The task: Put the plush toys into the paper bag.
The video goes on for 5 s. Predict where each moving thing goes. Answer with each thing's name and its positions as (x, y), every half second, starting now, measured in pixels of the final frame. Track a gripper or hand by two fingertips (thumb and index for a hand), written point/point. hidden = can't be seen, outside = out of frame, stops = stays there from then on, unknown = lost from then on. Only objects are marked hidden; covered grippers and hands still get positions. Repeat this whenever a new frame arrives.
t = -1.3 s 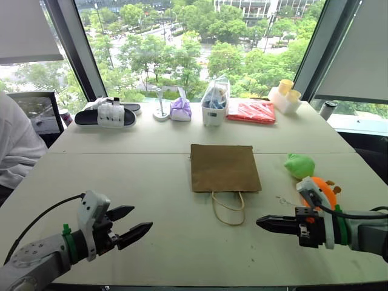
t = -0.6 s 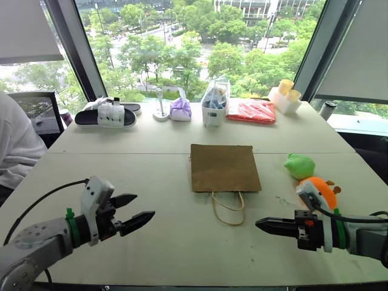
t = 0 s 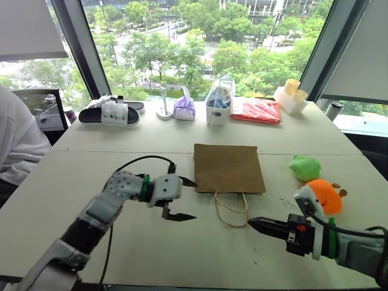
brown paper bag: (229, 169) (225, 169) (221, 168) (217, 168) (201, 175) (193, 184) (187, 190) (188, 188) (190, 187) (192, 186) (193, 184)
orange plush toy: (324, 196) (319, 193) (314, 191) (310, 189) (306, 187) (306, 187) (304, 186) (305, 187) (305, 186) (305, 185) (288, 170)
green plush toy: (306, 168) (301, 166) (296, 165) (292, 164) (288, 162) stops
left gripper: (198, 186)/(197, 218) (209, 173)/(209, 194) (220, 161)/(220, 171) (230, 149)/(231, 151) (234, 135)/(234, 137) (240, 148)/(241, 150) (250, 164)/(250, 166) (239, 156)/(240, 158) (236, 152)/(236, 154) (239, 154)/(240, 156) (238, 147)/(239, 149)
right gripper: (249, 220)/(247, 222) (239, 203)/(238, 205) (230, 185)/(229, 187) (221, 171)/(219, 173) (197, 172)/(195, 174) (182, 178)/(180, 180) (180, 183)/(178, 185) (208, 179)/(207, 181) (253, 176)/(244, 179) (303, 176)/(283, 181) (286, 165)/(277, 170)

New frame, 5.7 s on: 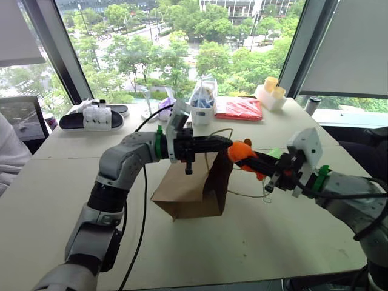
brown paper bag: (193, 184) (187, 184) (191, 181) (194, 179) (198, 181) (194, 189) (199, 188) (199, 188) (198, 186) stops
orange plush toy: (247, 158) (217, 175) (216, 175) (214, 175) (211, 176) (205, 178) (205, 179) (204, 179) stops
green plush toy: (285, 161) (285, 161) (283, 161) (282, 161) hidden (283, 162) (281, 162) (280, 162) (282, 153) (280, 126) (241, 164)
left gripper: (232, 142)/(232, 144) (240, 144)/(241, 145) (241, 137)/(242, 139) (243, 130)/(243, 132) (244, 131)/(244, 133) (243, 137)/(243, 139) (240, 134)/(240, 136) (234, 134)/(234, 136) (230, 132)/(231, 134) (233, 128)/(233, 130) (239, 128)/(240, 129)
right gripper: (244, 152)/(236, 162) (217, 167)/(211, 178) (214, 168)/(209, 178) (211, 169)/(207, 178) (207, 170)/(203, 180) (214, 160)/(208, 175) (267, 128)/(249, 138) (280, 147)/(261, 154) (281, 148)/(272, 152) (276, 125)/(270, 131) (241, 161)/(237, 173)
hand on the left: outside outside outside outside (364, 110)/(358, 121) (346, 112)/(343, 121) (361, 109)/(357, 115) (372, 153)/(368, 159) outside outside outside

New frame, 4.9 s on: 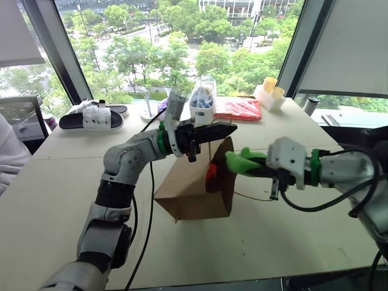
brown paper bag: (197, 183) (201, 189) (201, 189) (201, 187) (202, 185) (200, 185) (226, 181) (234, 191) (236, 192) (236, 193) (240, 192)
orange plush toy: (204, 176) hidden hidden hidden (209, 179) hidden hidden (253, 186) (253, 187) (252, 187) hidden
green plush toy: (246, 162) (226, 170) (225, 178) (224, 179) (223, 180) (221, 182) (234, 173) (232, 185) (233, 188) (232, 190) (235, 189)
left gripper: (236, 126)/(237, 127) (248, 134)/(248, 136) (244, 133)/(245, 134) (241, 129)/(241, 131) (237, 126)/(238, 127) (235, 127)/(236, 129) (232, 110)/(233, 112) (216, 138)/(217, 139) (203, 145)/(207, 152) (185, 159)/(191, 170) (204, 175)/(213, 194)
right gripper: (248, 159)/(244, 172) (220, 167)/(219, 178) (223, 171)/(223, 188) (245, 187)/(244, 196) (268, 202)/(266, 204) (257, 198)/(255, 199) (286, 136)/(284, 138) (275, 129)/(273, 131) (277, 162)/(272, 166) (278, 197)/(271, 203) (260, 203)/(255, 207)
hand on the left: outside (351, 111)/(349, 117) (352, 145)/(352, 155) outside outside outside outside outside outside outside outside

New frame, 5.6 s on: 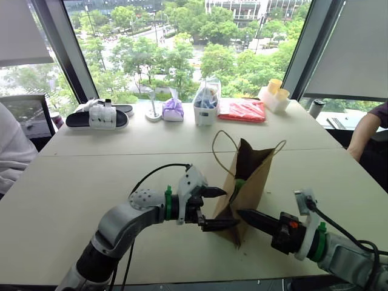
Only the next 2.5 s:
brown paper bag: (244, 191) (251, 189) (258, 189) (265, 189) (252, 177) (244, 169)
left gripper: (227, 193)/(240, 221) (228, 191)/(238, 211) (229, 192)/(235, 203) (230, 192)/(232, 195) (218, 178)/(222, 187) (210, 164)/(216, 186)
right gripper: (238, 209)/(236, 211) (239, 206)/(237, 208) (241, 206)/(239, 207) (242, 205)/(241, 207) (249, 211)/(248, 213) (253, 215)/(252, 216)
hand on the left: (347, 154)/(353, 164) (347, 154)/(354, 165) (356, 162)/(364, 173) (365, 170)/(375, 182) outside outside

